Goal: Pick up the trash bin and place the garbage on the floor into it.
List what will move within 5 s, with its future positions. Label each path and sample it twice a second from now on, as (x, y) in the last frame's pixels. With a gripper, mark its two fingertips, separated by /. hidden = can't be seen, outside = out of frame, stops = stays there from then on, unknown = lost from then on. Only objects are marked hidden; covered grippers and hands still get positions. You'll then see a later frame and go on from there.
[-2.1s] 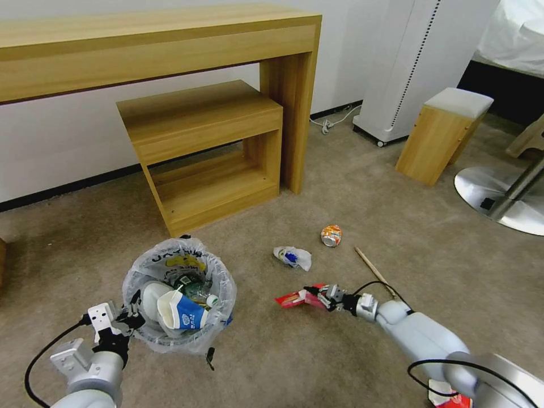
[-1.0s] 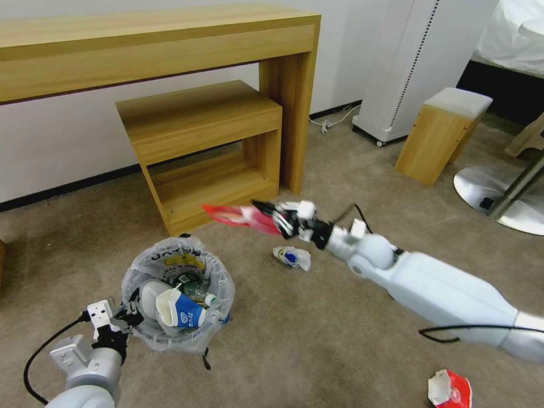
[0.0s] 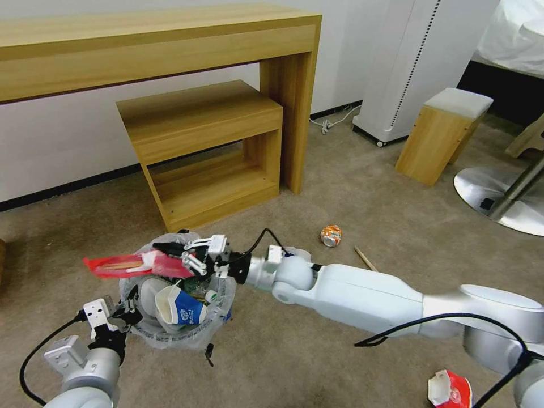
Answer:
red plastic wrapper: (143, 265) (153, 284) (173, 294) (174, 296) stops
crumpled white and blue plastic bag: (292, 258) (292, 258) (292, 258) (292, 258) (292, 258) (292, 258) (292, 258) (292, 258) (292, 260) (293, 266) (293, 274)
red and white paper bag: (450, 394) (450, 394) (450, 394) (450, 394) (450, 394) (450, 394) (450, 394) (450, 394) (453, 399) (458, 404) (462, 407)
robot's right gripper: (155, 249)/(155, 249) (165, 267)/(165, 267) (185, 235)/(175, 255) (271, 189)/(246, 210) (347, 184)/(319, 201) (383, 199)/(354, 213) (393, 204)/(362, 219) (388, 208)/(358, 222) (378, 207)/(351, 221) (375, 207)/(350, 220) (373, 207)/(349, 220)

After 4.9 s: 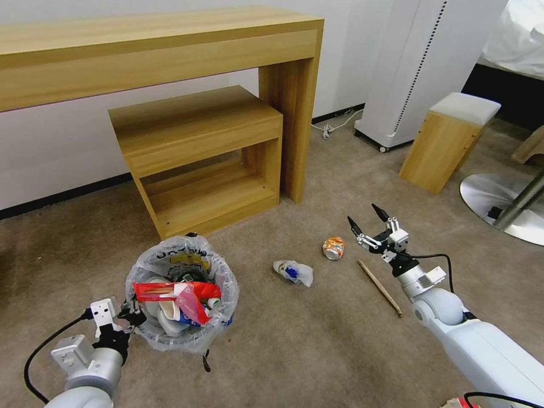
crumpled white and blue plastic bag: (293, 272) (294, 283) (295, 288) (295, 288) (295, 288) (294, 288) (295, 288) (294, 290) (295, 284) (270, 249) (201, 239)
robot's right gripper: (373, 206)/(349, 219) (373, 206)/(349, 219) (360, 213)/(335, 231) (336, 251)/(317, 269) (306, 278)/(292, 299) (302, 276)/(288, 297) (302, 284)/(289, 302) (298, 289)/(292, 297) (299, 284)/(299, 284) (277, 233)/(277, 233) (204, 234)/(204, 235)

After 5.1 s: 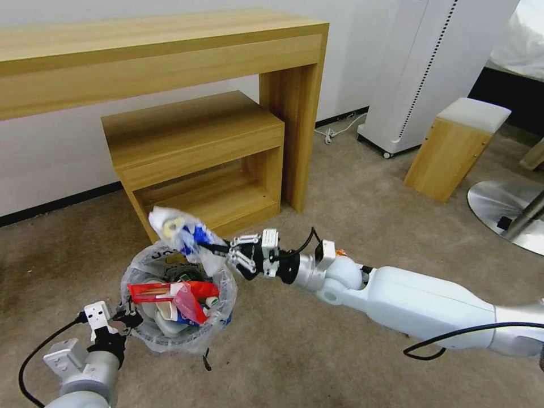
trash bin with plastic liner: (178, 294) (178, 291) (179, 291) (182, 293) (183, 297) (185, 301) (188, 300) (192, 301) (194, 302) stops
red plastic wrapper: (174, 298) (173, 296) (174, 295) (174, 296) (176, 298) (178, 302) (181, 301) (186, 302) (187, 303) stops
crumpled white and blue plastic bag: (187, 237) (183, 262) (181, 266) (188, 268) (191, 273) (193, 278) (196, 277) (200, 279) (201, 280) (203, 280) (204, 284)
robot's left gripper: (138, 291)/(138, 291) (138, 288)/(139, 287) (140, 288)/(141, 287) (141, 289)/(142, 289) (140, 293)/(141, 293) (144, 296)/(145, 296) (148, 294)/(149, 293) (151, 294)/(152, 294) (154, 296)/(154, 296) stops
robot's right gripper: (202, 243)/(202, 243) (194, 271)/(194, 271) (191, 272)/(190, 273) (201, 261)/(193, 283) (206, 242)/(190, 279) (252, 197)/(228, 222) (375, 191)/(342, 201) (408, 201)/(371, 206) (406, 198)/(370, 205) (408, 198)/(372, 204) (404, 197)/(368, 204)

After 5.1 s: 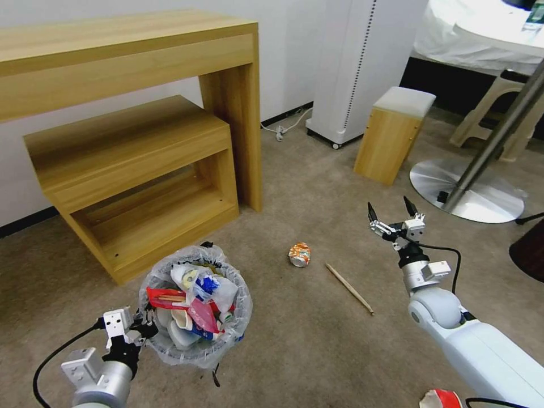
red and white paper bag: (442, 405) (420, 390) (399, 376) (388, 367) (388, 367) (388, 367) (388, 367) (387, 367) (385, 367) (385, 362) (356, 291)
robot's right gripper: (405, 198)/(369, 204) (406, 199)/(370, 206) (403, 202)/(367, 208) (395, 203)/(360, 210) (390, 216)/(357, 225) (401, 290)/(369, 290) (415, 332)/(380, 331) (394, 354)/(366, 353) (389, 371)/(368, 371) (383, 360)/(380, 361) (354, 282)/(354, 282)

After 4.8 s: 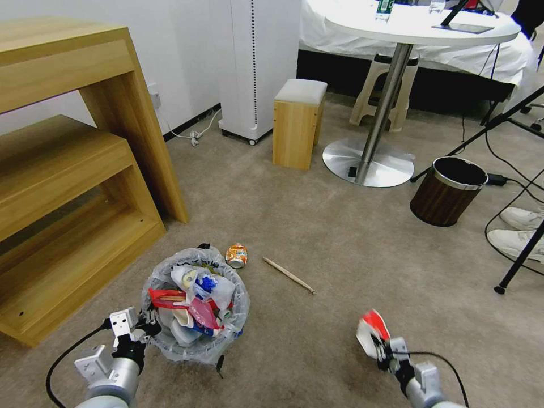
crumpled white and blue plastic bag: (203, 284) (210, 286) (212, 289) (208, 286) (207, 284) (208, 285) (208, 286) (209, 286) (211, 289) stops
red and white paper bag: (375, 336) (327, 223) (255, 212) (201, 274) (195, 300) (204, 310) (206, 310) (207, 308) (211, 309) (200, 317) (199, 318)
robot's right gripper: (368, 326)/(368, 326) (328, 225)/(328, 226) (255, 217)/(255, 217) (206, 272)/(206, 272) (199, 302)/(199, 302) (207, 312)/(207, 312) (213, 306)/(207, 314) (230, 268)/(212, 287) (234, 272)/(212, 295) (234, 284)/(211, 307) (227, 281)/(204, 306)

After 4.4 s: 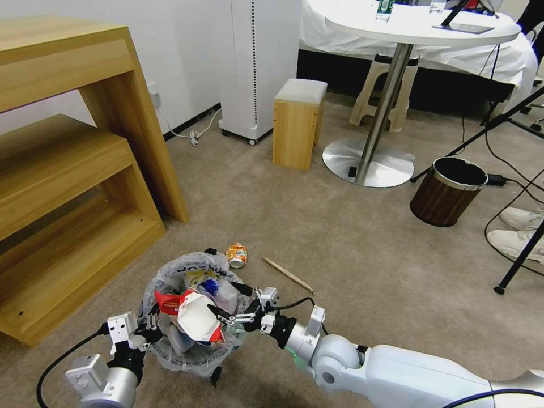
trash bin with plastic liner: (197, 314) (199, 313) (200, 312) (200, 312) (199, 311) (189, 300) (173, 293) (156, 292) (138, 286) (144, 306) (153, 320)
red plastic wrapper: (194, 311) (195, 311) (196, 311) (196, 311) (196, 310) (185, 298) (169, 291) (152, 290) (133, 286) (140, 303) (150, 313)
crumpled white and blue plastic bag: (212, 291) (213, 290) (213, 290) (213, 290) (213, 289) (204, 278) (189, 271) (174, 269) (158, 263) (163, 281) (177, 295)
red and white paper bag: (200, 316) (199, 318) (198, 320) (197, 320) (196, 320) (185, 309) (170, 301) (154, 301) (137, 296) (142, 312) (148, 325)
robot's left gripper: (158, 302)/(159, 302) (162, 301)/(163, 301) (162, 302)/(163, 302) (156, 302)/(156, 302) (159, 301)/(160, 301) (151, 291)/(152, 291) (134, 283)/(134, 283) (113, 286)/(114, 286) (93, 284)/(93, 284) (101, 298)/(102, 298) (112, 302)/(113, 302)
robot's right gripper: (233, 285)/(210, 308) (230, 281)/(207, 305) (221, 276)/(199, 303) (272, 211)/(246, 223) (410, 203)/(373, 206) (431, 215)/(391, 221) (446, 215)/(403, 222) (448, 217)/(406, 222) (436, 218)/(396, 221) (430, 220)/(392, 223) (418, 221)/(381, 225)

